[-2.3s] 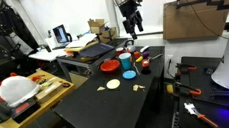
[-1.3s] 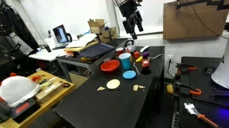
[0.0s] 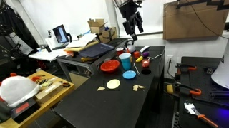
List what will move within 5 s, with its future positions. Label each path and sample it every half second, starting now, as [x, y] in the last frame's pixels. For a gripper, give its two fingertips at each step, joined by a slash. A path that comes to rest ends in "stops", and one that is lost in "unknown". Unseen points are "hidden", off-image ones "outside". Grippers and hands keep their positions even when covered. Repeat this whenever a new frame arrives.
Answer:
gripper: [141, 33]/[135, 40] [142, 36]/[135, 43] [137, 52]/[127, 61] [135, 62]/[125, 71] [133, 68]/[124, 77] [129, 73]/[120, 81] [125, 73]/[116, 81] [125, 75]/[115, 82] [123, 76]/[113, 83] [119, 76]/[109, 82] [118, 79]/[108, 85]

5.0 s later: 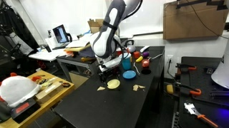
gripper: [118, 79]/[108, 85] [117, 79]/[107, 84] [117, 79]/[107, 85] [116, 79]/[106, 84] [117, 80]/[107, 85] [119, 80]/[109, 85] [119, 80]/[109, 85] [118, 80]/[108, 85] [117, 81]/[109, 85] [114, 82]/[110, 84] [112, 83]/[112, 83]

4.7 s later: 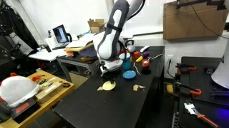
pale yellow plate: [109, 85] [110, 86] [118, 89] [126, 91] [133, 92] [140, 94] [142, 95] [141, 95] [138, 96] stops
gripper: [113, 83]/[111, 83] [113, 83]/[113, 83] [122, 86]/[121, 86] [131, 88]/[131, 88] [138, 89]/[138, 89] [144, 90]/[144, 90] [147, 90]/[146, 91] [150, 85]/[143, 92] [145, 79]/[135, 88] [144, 82]/[133, 90] [141, 86]/[130, 93]

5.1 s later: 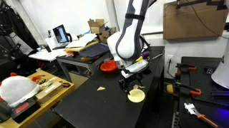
gripper: [140, 86]/[129, 93] [140, 86]/[129, 94] [140, 86]/[129, 93] [140, 85]/[129, 93] [141, 85]/[130, 93] [142, 85]/[131, 94] [143, 86]/[132, 94] [143, 86]/[133, 95] [143, 86]/[132, 95] [143, 82]/[133, 91] [149, 82]/[139, 92]

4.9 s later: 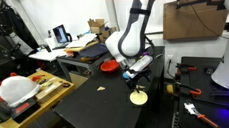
pale yellow plate: [138, 97] [138, 99] [138, 102] [136, 108] [136, 113] [135, 116] stops
gripper: [148, 82]/[138, 92] [149, 86]/[140, 96] [148, 89]/[139, 100] [146, 92]/[137, 104] [145, 95]/[136, 107] [144, 99]/[135, 112] [142, 100]/[133, 112] [141, 94]/[132, 103] [140, 88]/[130, 95] stops

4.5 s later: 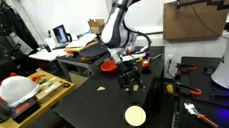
gripper: [141, 88]/[131, 95] [141, 88]/[131, 95] [140, 90]/[129, 95] [141, 95]/[128, 98] [147, 100]/[133, 101] [152, 105]/[138, 105] [152, 111]/[139, 110] [148, 114]/[136, 111] [146, 114]/[135, 109] [143, 116]/[135, 113] [141, 118]/[139, 117]

